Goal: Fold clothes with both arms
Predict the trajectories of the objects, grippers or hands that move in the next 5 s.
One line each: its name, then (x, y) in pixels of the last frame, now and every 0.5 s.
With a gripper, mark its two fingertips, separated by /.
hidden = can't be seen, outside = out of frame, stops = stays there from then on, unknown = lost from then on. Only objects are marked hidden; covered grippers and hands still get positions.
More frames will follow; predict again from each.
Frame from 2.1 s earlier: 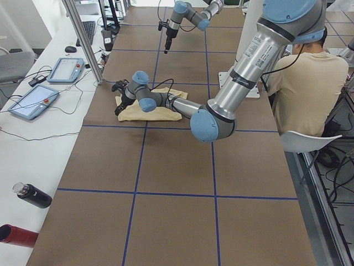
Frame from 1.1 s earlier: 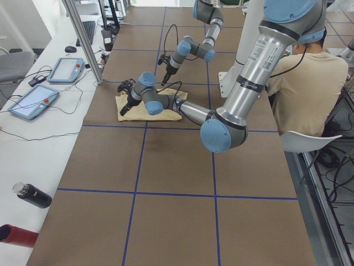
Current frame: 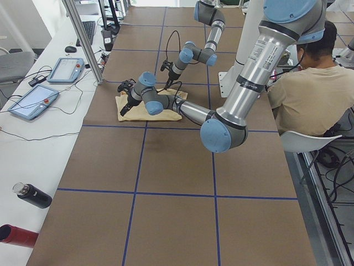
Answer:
pale yellow shirt: (150, 106) (157, 99) (163, 93) (168, 90) stops
robot's right gripper: (165, 89)/(167, 86) (166, 88)/(166, 88) (173, 78)/(173, 78) (183, 72)/(183, 72) (181, 73)/(182, 69) (171, 79)/(173, 71) (170, 82)/(171, 73) (170, 82)/(170, 72) (167, 76)/(167, 66) (171, 67)/(170, 58) (174, 69)/(173, 60)

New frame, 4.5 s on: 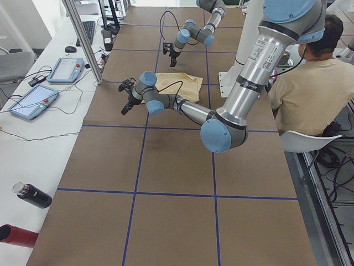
robot's left gripper: (124, 114)/(132, 106) (124, 114)/(132, 106) (124, 114)/(132, 105) (124, 114)/(132, 105) (124, 113)/(132, 105) (130, 108)/(138, 99) (160, 104)/(165, 93) (183, 105)/(184, 94) (193, 103)/(193, 93) (196, 103)/(197, 95) (197, 101)/(197, 96)
robot's right gripper: (171, 67)/(170, 57) (174, 70)/(175, 61) (188, 80)/(189, 71) (193, 81)/(194, 71) (193, 73)/(194, 63) (193, 67)/(193, 58) (190, 62)/(190, 56) (186, 58)/(186, 51) stops

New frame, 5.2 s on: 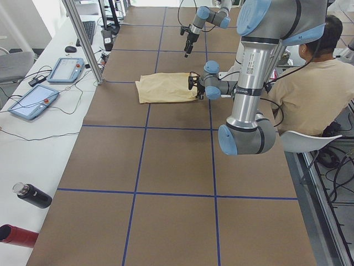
robot's left gripper: (197, 98)/(197, 98) (197, 97)/(197, 97) (197, 97)/(197, 96) (196, 96)/(196, 96) (196, 96)/(196, 96) (196, 96)/(196, 96) (196, 96)/(196, 96) (196, 96)/(196, 95) (196, 95)/(196, 95) (198, 86)/(198, 86) (206, 73)/(206, 73)
robot's right gripper: (186, 57)/(185, 51) (184, 64)/(185, 59) (191, 72)/(194, 67) (196, 77)/(199, 72) (196, 78)/(199, 72) (195, 81)/(198, 76) (195, 82)/(197, 78) (195, 82)/(197, 79) (195, 80)/(195, 79) (196, 72)/(197, 72) (203, 61)/(203, 61)

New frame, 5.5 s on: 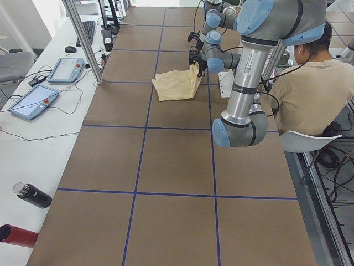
pale yellow shirt: (178, 84) (172, 86) (169, 86) (168, 86) stops
robot's left gripper: (198, 77)/(198, 76) (174, 81)/(174, 81) (160, 87)/(161, 86) (153, 92)/(154, 89) (150, 94)/(156, 85) (146, 100)/(155, 91) (135, 127)/(148, 118) (138, 185)/(153, 170) (162, 200)/(172, 181) (170, 196)/(177, 176) (171, 188)/(176, 169)
robot's right gripper: (193, 64)/(193, 64) (171, 68)/(171, 67) (160, 72)/(160, 71) (154, 72)/(155, 69) (151, 69)/(154, 62) (152, 49)/(155, 43) (160, 19)/(159, 13) (174, 8)/(173, 3) (179, 7)/(178, 2) (181, 8)/(181, 4) (182, 8)/(181, 4)

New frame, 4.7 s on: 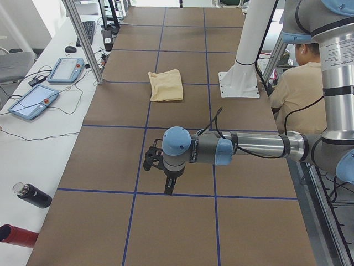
robot's right gripper: (182, 8)/(181, 4) (182, 8)/(181, 4) (181, 8)/(181, 4) (182, 8)/(182, 4) (187, 4)/outside stops

